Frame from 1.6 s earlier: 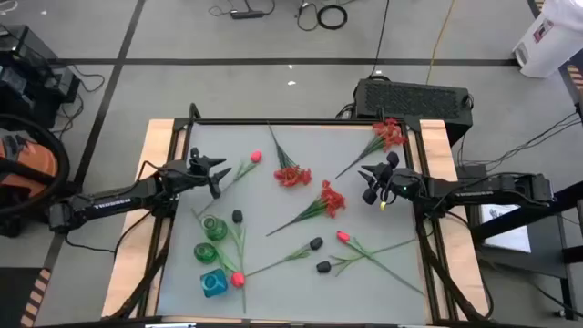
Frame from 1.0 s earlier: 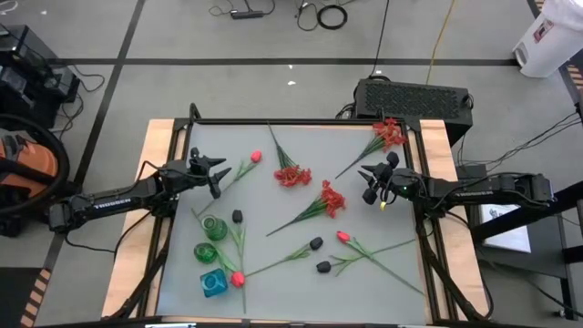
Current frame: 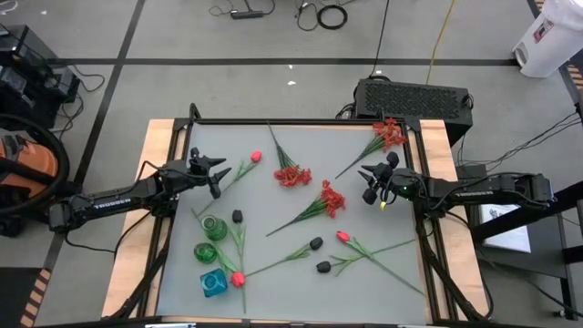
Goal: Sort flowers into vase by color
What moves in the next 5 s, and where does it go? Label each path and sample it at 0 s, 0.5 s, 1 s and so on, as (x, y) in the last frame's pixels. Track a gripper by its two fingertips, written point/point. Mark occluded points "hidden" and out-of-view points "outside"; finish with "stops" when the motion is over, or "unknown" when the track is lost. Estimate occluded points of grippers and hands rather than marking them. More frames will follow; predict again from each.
robot's left gripper: (226, 161)/(231, 169) (226, 161)/(231, 169) (226, 161)/(231, 169) (226, 161)/(231, 169) (226, 161)/(231, 169) (226, 161)/(231, 169) (226, 161)/(231, 169) (226, 161)/(231, 169) (228, 164)/(233, 172) (226, 157)/(230, 164) (235, 152)/(240, 159)

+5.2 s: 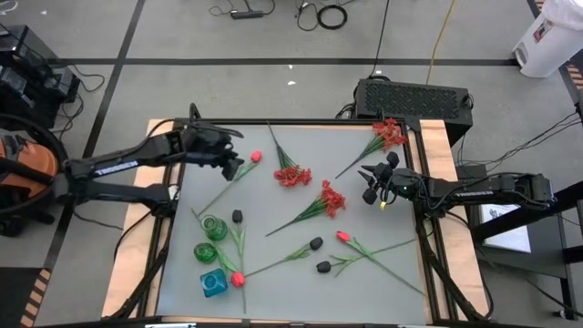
robot's left gripper: (237, 155)/(243, 161) (227, 167)/(234, 174) (230, 172)/(237, 179) (234, 175)/(241, 182) (235, 175)/(242, 182) (235, 172)/(242, 179) (235, 177)/(242, 183) stops

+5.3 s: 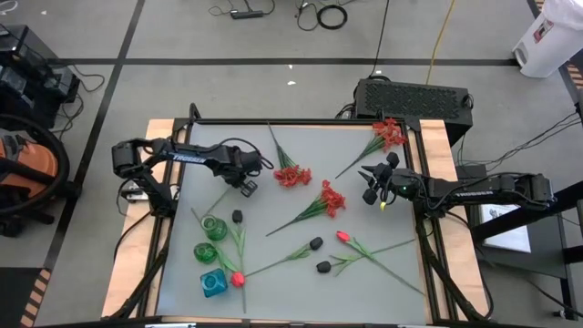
red tulip with green stem: (233, 183) (224, 173) (215, 164) (203, 168) (181, 177) (182, 195) (188, 208) (191, 213) (193, 217) (196, 220) (201, 221)
robot's left gripper: (235, 179)/(236, 180) (224, 168)/(225, 168) (219, 160)/(220, 161) (205, 171)/(205, 171) (181, 182)/(181, 183) (180, 210)/(180, 211) (194, 212)/(193, 213) (197, 226)/(196, 227) (195, 227)/(194, 228) (197, 228)/(196, 229) (202, 226)/(201, 227)

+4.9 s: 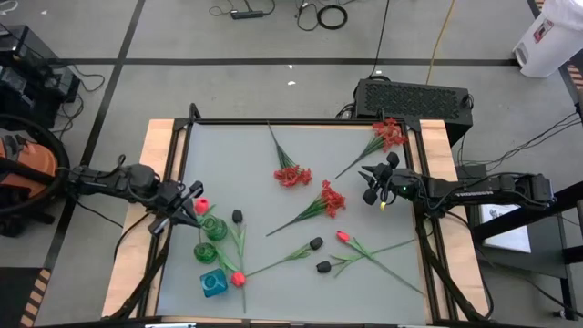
red tulip with green stem: (201, 220) (202, 221) (200, 226) (196, 231) (184, 237) (179, 238) (187, 229) (202, 219) stops
robot's left gripper: (202, 227)/(201, 227) (203, 227)/(201, 228) (202, 229)/(195, 236) (200, 234)/(193, 239) (184, 236)/(175, 241) (184, 238)/(177, 243) (192, 231)/(186, 237) (202, 220)/(197, 226) (209, 202)/(207, 209) (210, 174)/(212, 181) (206, 163)/(209, 169)

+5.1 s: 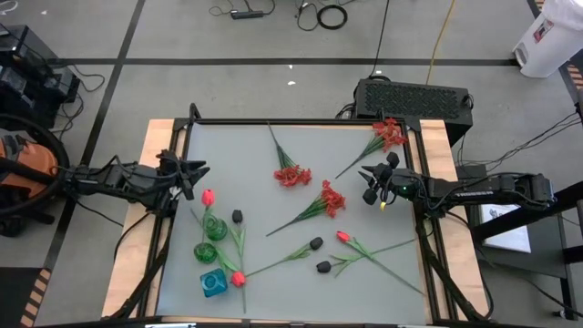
robot's right gripper: (359, 172)/(361, 168) (359, 172)/(361, 168) (358, 170)/(361, 167) (352, 170)/(354, 168) (345, 183)/(346, 180) (345, 190)/(346, 186) (355, 216)/(356, 212) (359, 235)/(360, 232) (360, 246)/(361, 243) (358, 251)/(359, 247) (358, 252)/(360, 248)

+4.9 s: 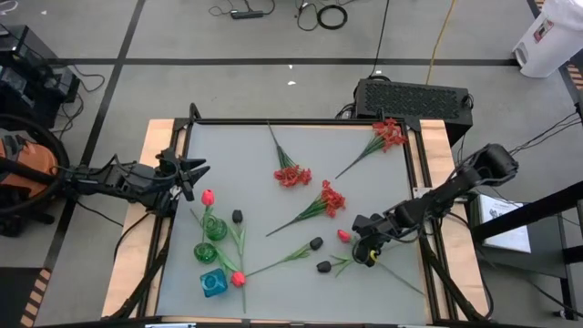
red tulip with green stem: (376, 261) (376, 261) (375, 261) (352, 232) (327, 189) (306, 167) (288, 165) (277, 164) (274, 160) (271, 157) (271, 157)
robot's left gripper: (206, 161)/(210, 168) (206, 161)/(210, 168) (206, 161)/(210, 168) (206, 161)/(210, 168) (205, 155)/(209, 163) (202, 147)/(206, 156) (216, 154)/(219, 162) (231, 141)/(235, 149) (249, 137)/(251, 146) (264, 147)/(264, 156) (269, 153)/(267, 162)
robot's right gripper: (358, 251)/(360, 248) (359, 251)/(359, 250) (356, 253)/(356, 253) (337, 232)/(337, 232) (307, 177)/(307, 177) (291, 146)/(291, 146) (273, 154)/(273, 154) (269, 156)/(269, 156) (268, 152)/(268, 152) stops

